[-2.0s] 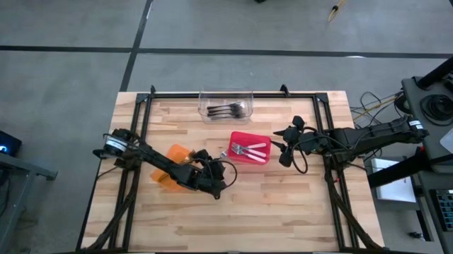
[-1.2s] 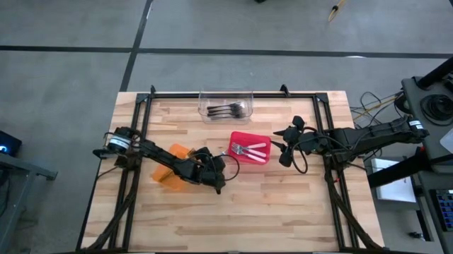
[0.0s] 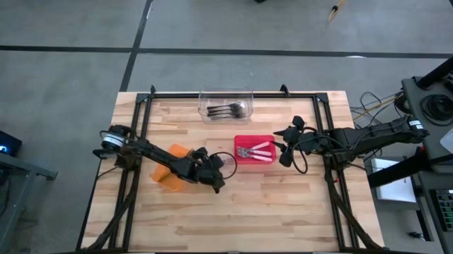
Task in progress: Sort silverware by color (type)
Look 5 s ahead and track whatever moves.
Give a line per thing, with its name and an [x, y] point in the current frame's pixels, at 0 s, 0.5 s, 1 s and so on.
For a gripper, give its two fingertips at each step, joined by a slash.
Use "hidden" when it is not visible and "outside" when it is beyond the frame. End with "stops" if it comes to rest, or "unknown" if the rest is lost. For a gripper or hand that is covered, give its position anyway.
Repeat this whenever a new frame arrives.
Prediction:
pink-handled fork: [220, 162] [220, 162] [220, 162] [220, 162] [220, 162] [219, 159] [217, 149] [222, 137] [225, 136] [228, 138] [230, 140]
robot's left gripper: [219, 164]/[219, 165] [223, 164]/[223, 164] [223, 161]/[226, 167] [222, 161]/[225, 167] [223, 165]/[224, 167] [222, 168]/[222, 168] [223, 154]/[223, 154] [226, 133]/[226, 133] [227, 131]/[227, 131] [231, 134]/[231, 134] [234, 136]/[234, 136]
robot's right gripper: [270, 141]/[273, 134] [270, 141]/[273, 134] [271, 141]/[273, 134] [271, 141]/[273, 134] [271, 142]/[273, 134] [271, 142]/[273, 134] [268, 140]/[271, 133] [252, 140]/[255, 133] [240, 137]/[244, 130] [232, 140]/[237, 130] [231, 137]/[237, 126]

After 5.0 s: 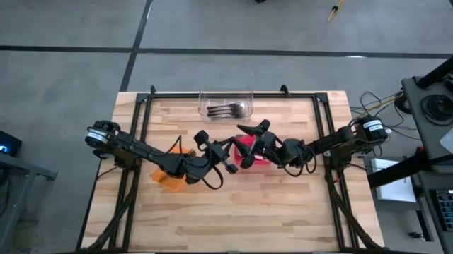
pink-handled fork: [230, 140] [231, 139] [232, 139] [234, 142] [237, 147] [241, 153] [244, 155] [246, 154] [248, 153] [247, 147] [244, 138]
robot's left gripper: [234, 136]/[234, 136] [234, 135]/[234, 135] [234, 135]/[234, 135] [233, 134]/[237, 138] [243, 150]/[245, 158] [245, 156]/[246, 164] [248, 154]/[249, 161] [256, 154]/[257, 158] [256, 153]/[256, 153] [254, 147]/[254, 147] [244, 127]/[244, 127]
robot's right gripper: [231, 137]/[237, 126] [232, 133]/[236, 127] [233, 131]/[234, 131] [235, 130]/[236, 130] [250, 141]/[250, 141] [250, 153]/[250, 153] [247, 152]/[247, 151] [247, 152]/[247, 152] [246, 153]/[245, 150] [247, 139]/[249, 127] [262, 139]/[266, 129]

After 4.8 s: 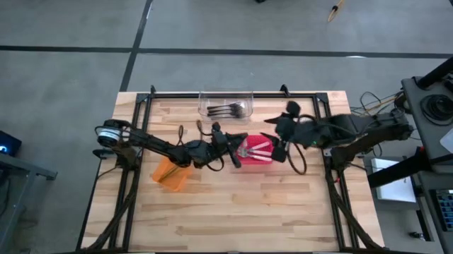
pink-handled fork: [245, 141] [242, 133] [243, 134] [244, 135] [246, 136] [249, 132] [249, 138] [250, 147] [252, 149] stops
robot's left gripper: [248, 134]/[248, 134] [244, 126]/[244, 126] [245, 128]/[245, 128] [245, 129]/[245, 129] [247, 134]/[248, 135] [232, 126]/[237, 138] [204, 111]/[210, 121] [191, 107]/[198, 117] stops
robot's right gripper: [260, 134]/[263, 123] [252, 141]/[258, 132] [240, 140]/[246, 132] [239, 134]/[242, 131] [244, 133]/[245, 131] [248, 133]/[249, 131] [248, 141]/[248, 140] [253, 149]/[253, 147] stops

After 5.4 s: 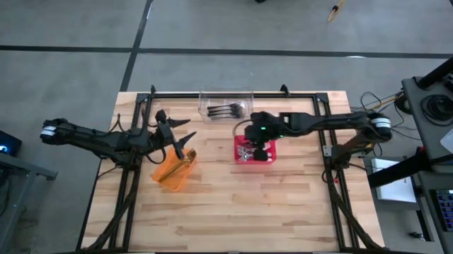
robot's left gripper: [191, 120]/[196, 130] [189, 126]/[192, 136] [182, 123]/[186, 131] [173, 111]/[177, 120] [170, 109]/[174, 118] [170, 109]/[174, 118] [170, 109]/[174, 118] [170, 109]/[174, 118] [170, 109]/[174, 118] [179, 118]/[182, 126] [182, 141]/[182, 150]
robot's right gripper: [244, 143]/[244, 140] [260, 138]/[260, 136] [261, 141]/[261, 141] [265, 143]/[265, 142] [260, 150]/[260, 145] [261, 153]/[260, 148] [260, 152]/[259, 149] [259, 150]/[259, 150] [260, 150]/[260, 150] [255, 145]/[255, 145] [254, 144]/[254, 143]

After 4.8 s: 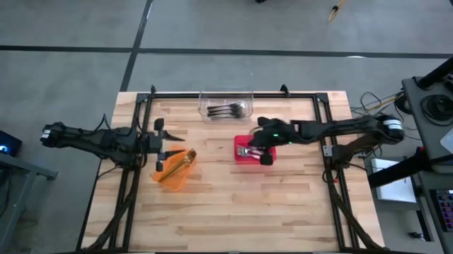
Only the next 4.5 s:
robot's left gripper: [185, 140]/[185, 148] [173, 137]/[173, 146] [170, 135]/[171, 142] [175, 140]/[175, 143] [177, 133]/[178, 135] [179, 136]/[180, 137] stops
robot's right gripper: [248, 145]/[248, 145] [268, 146]/[268, 146] [284, 152]/[284, 152] [285, 157]/[285, 156] stops

